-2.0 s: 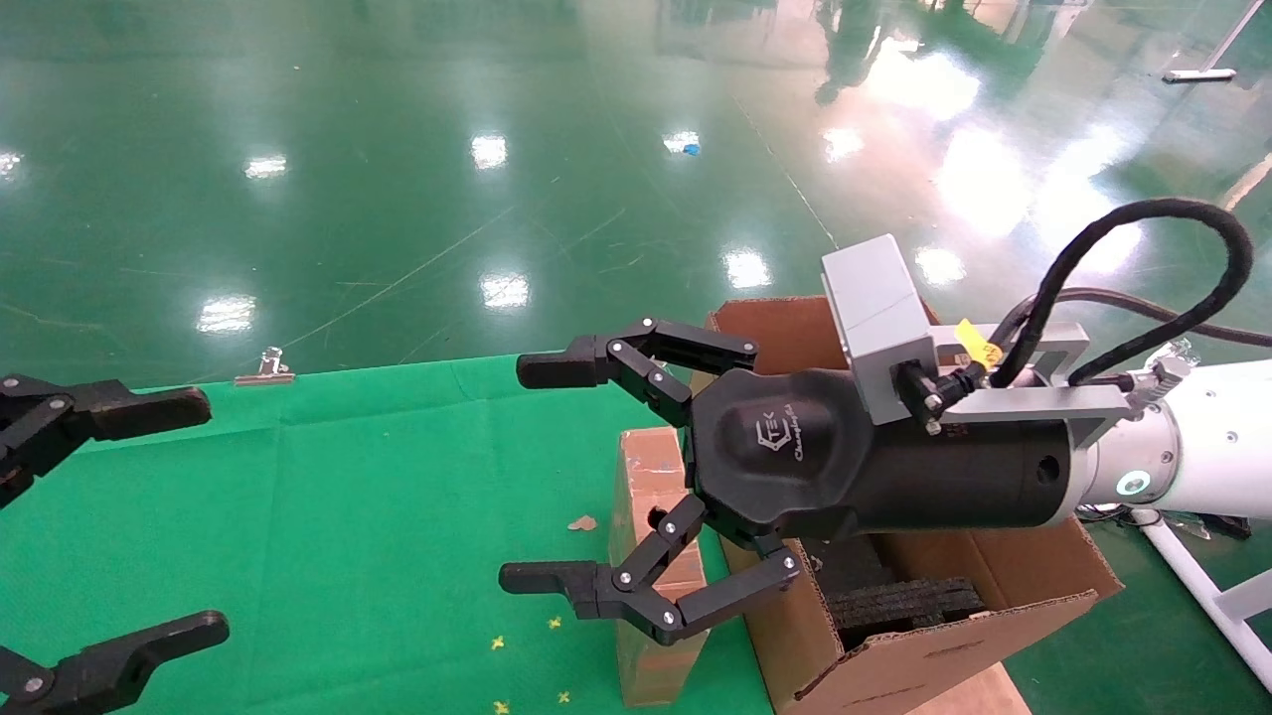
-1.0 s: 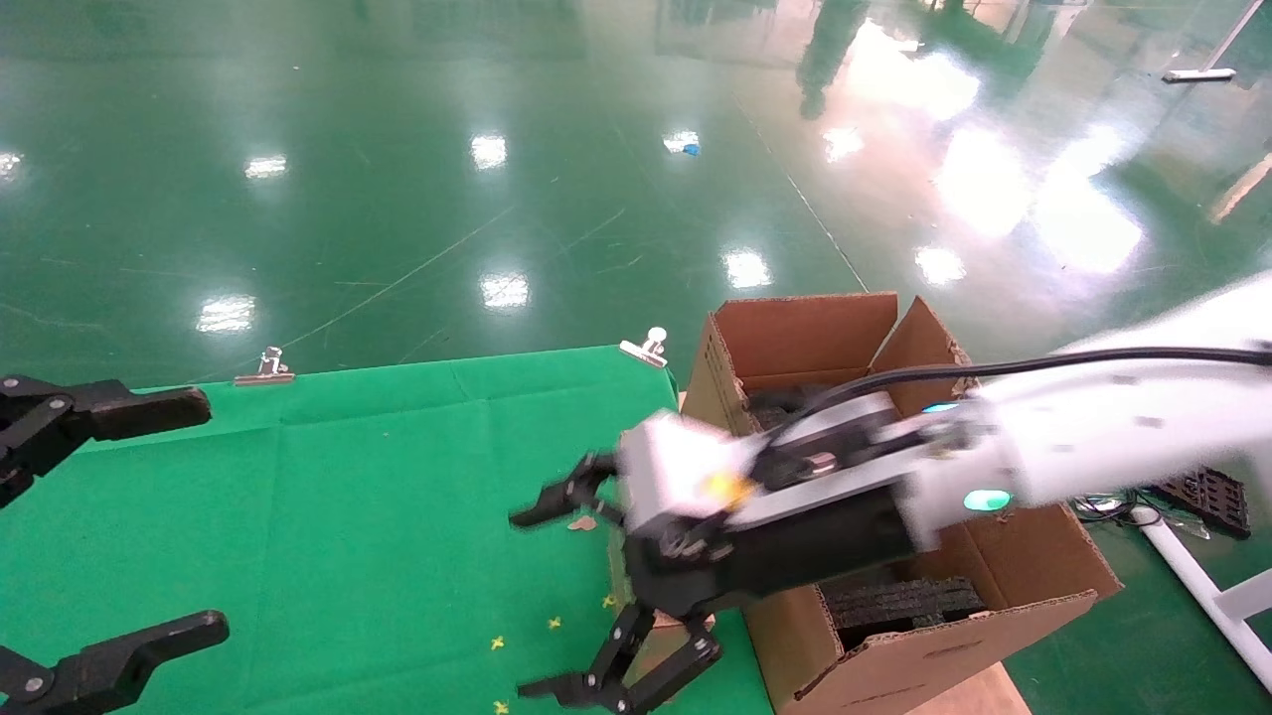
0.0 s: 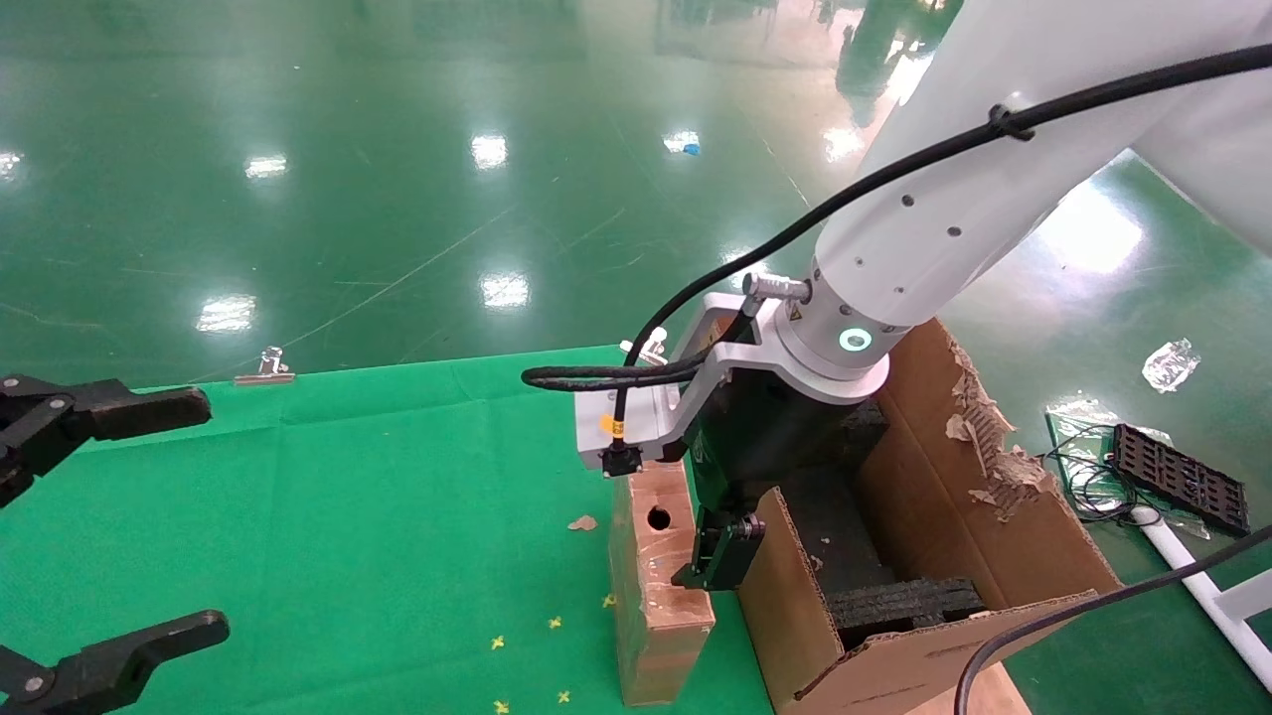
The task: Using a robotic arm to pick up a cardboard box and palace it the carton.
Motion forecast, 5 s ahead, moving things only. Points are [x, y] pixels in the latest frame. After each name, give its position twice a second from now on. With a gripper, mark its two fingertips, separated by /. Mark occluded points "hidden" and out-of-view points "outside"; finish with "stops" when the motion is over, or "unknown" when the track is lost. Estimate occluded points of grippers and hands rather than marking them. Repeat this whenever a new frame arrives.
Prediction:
small taped cardboard box: [658, 566] [659, 566] [661, 566] [664, 566] [666, 568] [653, 471] [711, 334] [899, 369] [968, 441] [954, 467] [934, 487]
robot's left gripper: outside/[45, 502] outside/[45, 502] outside/[45, 502] outside/[46, 502] [64, 713]/[56, 508] [95, 662]/[87, 533] [110, 612]/[106, 568] [111, 595]/[110, 584] [111, 601]/[109, 577] [104, 638]/[98, 548] [75, 697]/[67, 515]
robot's right gripper: [662, 576]/[648, 480] [654, 548]/[683, 469] [635, 556]/[694, 507] [637, 578]/[694, 529] [650, 585]/[697, 542] [635, 532]/[656, 505] [729, 275]/[742, 265] [931, 298]/[945, 293] [964, 406]/[979, 402] [959, 451]/[973, 447] [936, 484]/[947, 481]

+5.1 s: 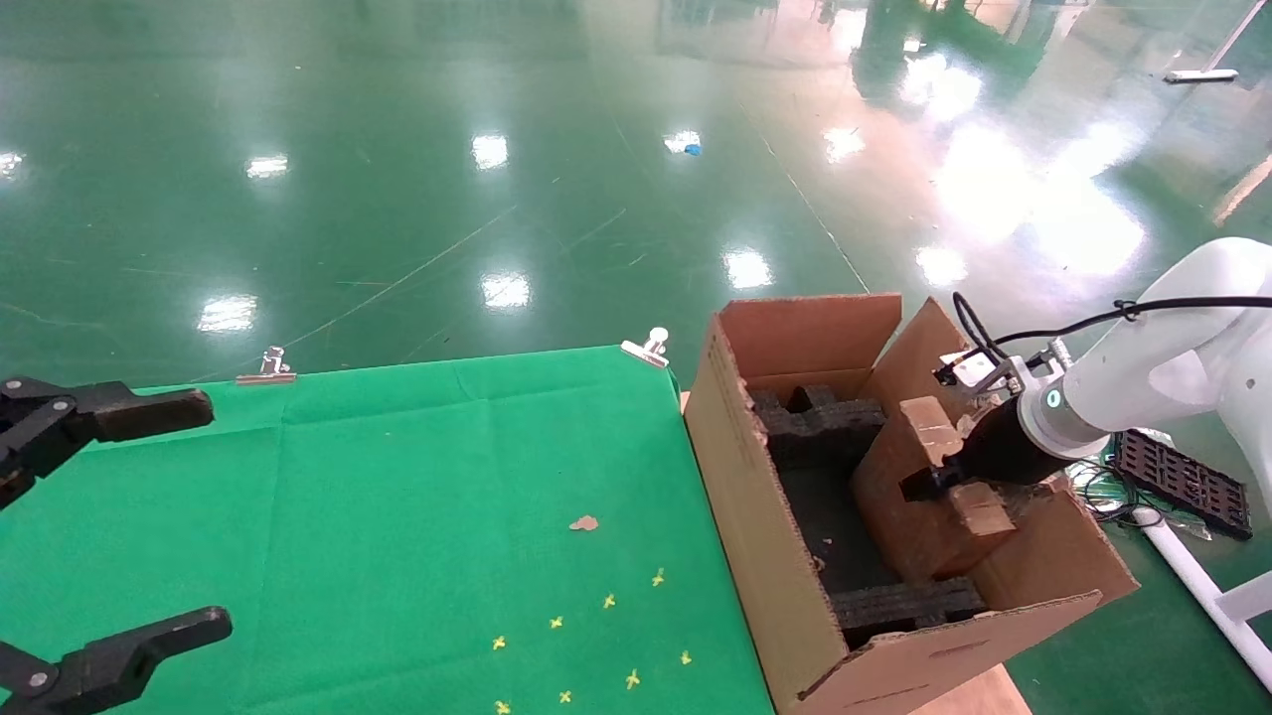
small taped cardboard box: [930, 491] [928, 494] [896, 512] stops
robot's left gripper: [69, 706]/[61, 511] outside/[46, 503] stops
robot's right gripper: [932, 489]/[943, 486] [927, 499]/[939, 496] [920, 497]/[945, 491] [906, 440]/[955, 427] [901, 324]/[961, 304] [799, 330]/[848, 305] [670, 376]/[709, 337] [583, 422]/[612, 356] [536, 509]/[552, 387] [530, 601]/[533, 428] [530, 588]/[535, 422]

